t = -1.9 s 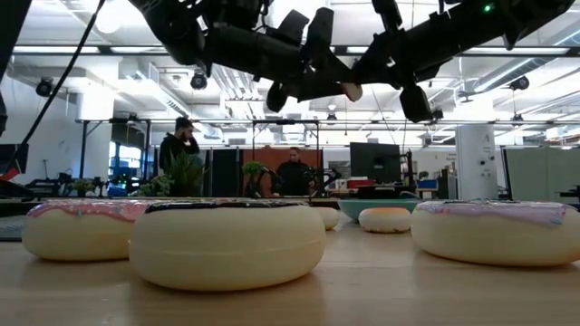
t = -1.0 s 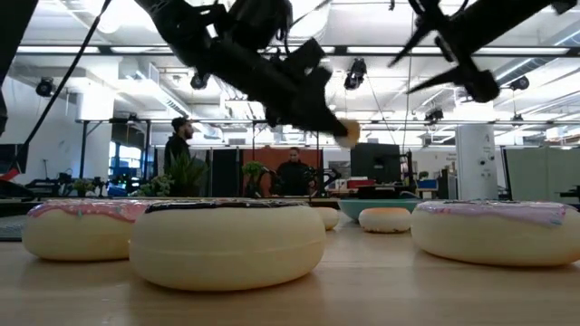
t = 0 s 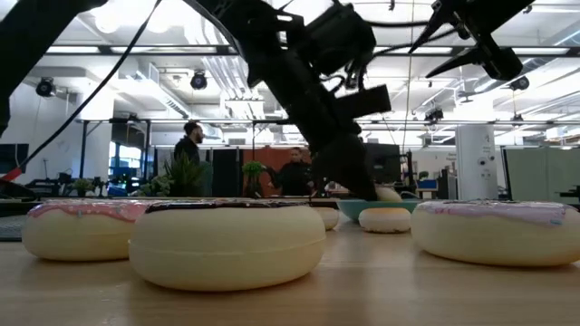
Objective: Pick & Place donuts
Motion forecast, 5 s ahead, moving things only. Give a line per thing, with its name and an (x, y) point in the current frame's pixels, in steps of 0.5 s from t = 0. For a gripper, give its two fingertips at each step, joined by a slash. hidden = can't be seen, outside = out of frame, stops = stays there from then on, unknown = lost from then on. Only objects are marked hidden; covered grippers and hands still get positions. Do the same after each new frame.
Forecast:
small orange-frosted donut: (385, 220) (385, 220) (385, 220) (385, 220) (385, 220) (385, 220) (385, 220) (383, 219) (330, 110) (313, 86) (308, 91)
robot's left gripper: (373, 193)/(375, 199) (350, 180)/(351, 185) (284, 159)/(281, 154) (248, 191)/(246, 192) (194, 147)/(191, 144) (176, 135)/(172, 130) (176, 136)/(173, 132) (176, 136)/(173, 132) (188, 120)/(185, 116) (240, 94)/(241, 89) (294, 97)/(302, 85)
robot's right gripper: (409, 56)/(425, 77) (413, 58)/(429, 78) (426, 84)/(437, 103) (449, 138)/(445, 151) (405, 142)/(395, 156) (367, 188)/(366, 182) (384, 212)/(385, 202) (375, 228)/(378, 221) (320, 107)/(320, 107) (320, 97)/(320, 98) (306, 91)/(306, 92)

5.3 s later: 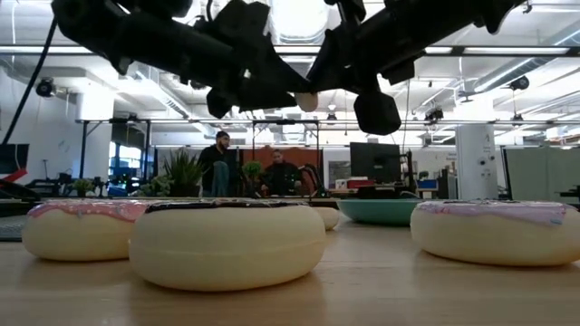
small orange-frosted donut: (305, 93) (306, 98) (313, 114) (354, 148) (404, 180) (411, 198) hidden hidden hidden hidden hidden
robot's left gripper: (299, 100)/(310, 88) (303, 102)/(307, 99) (303, 110)/(303, 110) (354, 158)/(354, 158) (412, 181)/(412, 181) (401, 206)/(401, 207) (388, 191)/(384, 201) (321, 154)/(319, 146) (292, 176)/(283, 182) (311, 204)/(303, 215) (315, 223)/(311, 228)
robot's right gripper: (305, 90)/(305, 90) (302, 89)/(303, 92) (320, 77)/(339, 106) (417, 26)/(443, 46) outside/(445, 13) outside outside outside (427, 1)/(449, 22) (424, 9)/(447, 29) (423, 10)/(447, 30)

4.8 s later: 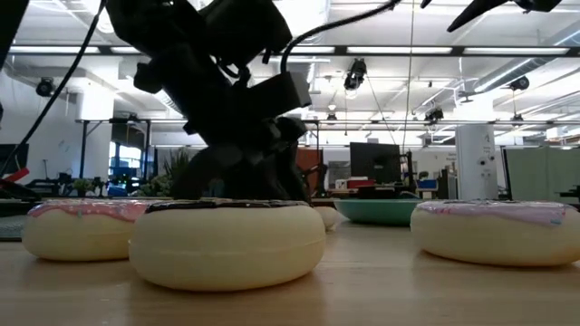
small cream donut: (315, 219) (317, 178) (307, 81) (298, 12) (308, 14) (319, 24) (391, 86) (463, 187) (444, 194) (439, 204) hidden
robot's left gripper: (311, 219)/(305, 229) (327, 218)/(327, 219) (291, 47)/(291, 47) outside (306, 7)/(306, 7) (318, 18)/(318, 18) (326, 72)/(320, 49) (303, 82)/(298, 59) (238, 94)/(236, 74) (225, 93)/(223, 71) (183, 117)/(179, 95)
robot's right gripper: (423, 10)/(447, 30) (422, 11)/(445, 31) outside/(400, 21) (337, 1)/(344, 25) outside/(324, 18) (322, 12)/(323, 20) (384, 76)/(384, 76) (457, 182)/(457, 182) (434, 190)/(435, 190) (442, 201)/(450, 204) (431, 161)/(435, 162)

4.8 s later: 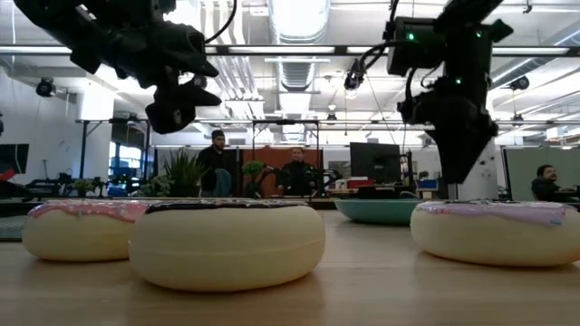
large pink-frosted donut: (96, 231) (96, 231) (96, 231) (96, 231) (96, 229) (104, 214) (145, 155) (158, 171) (151, 193) (152, 199) (154, 201)
robot's left gripper: (221, 97)/(220, 75) (103, 115)/(86, 84) (124, 156)/(121, 136) (122, 210)/(112, 203) (126, 224)/(119, 220) (119, 230)/(117, 229) (156, 148)/(156, 148) (158, 159)/(158, 159) (148, 194)/(150, 194) (145, 165)/(153, 163) (169, 97)/(175, 90)
robot's right gripper: (450, 185)/(459, 185) (408, 124)/(403, 127) (391, 127)/(385, 128) (393, 112)/(390, 110) (405, 137)/(401, 133) (394, 138)/(392, 134) (382, 123)/(381, 120) (387, 111)/(389, 110) (387, 112)/(390, 112) (391, 112)/(391, 114) (489, 107)/(456, 119)

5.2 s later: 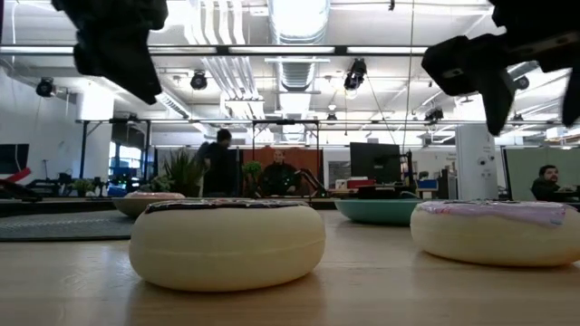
large purple-frosted donut: (498, 233) (498, 233) (499, 234) (417, 187) (260, 133) (207, 162) (204, 182) (198, 193) stops
robot's left gripper: (157, 97)/(162, 90) (127, 103)/(129, 96) (125, 102)/(125, 95) (117, 102)/(117, 95) (92, 88)/(94, 77) (106, 70)/(112, 58) stops
robot's right gripper: (551, 124)/(491, 131) (566, 164)/(479, 168) outside/(501, 226) (445, 173)/(434, 174) (248, 113)/(248, 114) (202, 164)/(203, 165) (195, 176)/(201, 178) (212, 146)/(220, 151) (248, 102)/(239, 116) (341, 52)/(321, 71) (357, 65)/(291, 88)

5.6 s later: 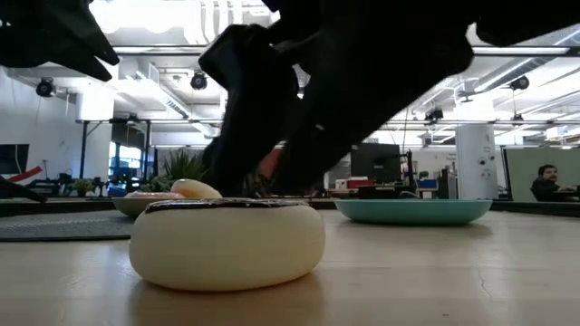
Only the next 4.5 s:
large chocolate-frosted donut: (227, 244) (220, 212) (212, 180) (205, 158) (202, 179) (200, 193) stops
robot's left gripper: (109, 69)/(116, 57) (110, 69)/(116, 58) (108, 71)/(114, 61) (111, 66)/(117, 55) (125, 40)/(128, 25) (143, 17)/outside (152, 23)/(145, 0) (109, 12)/outside (123, 38)/(118, 20) outside
robot's right gripper: (296, 181)/(232, 180) (314, 248)/(263, 234) (226, 164)/(226, 165) (196, 158)/(197, 159) (196, 166)/(204, 169) (196, 176)/(207, 180) (189, 160)/(203, 166) (236, 116)/(246, 125) (343, 63)/(351, 73) outside/(419, 17)

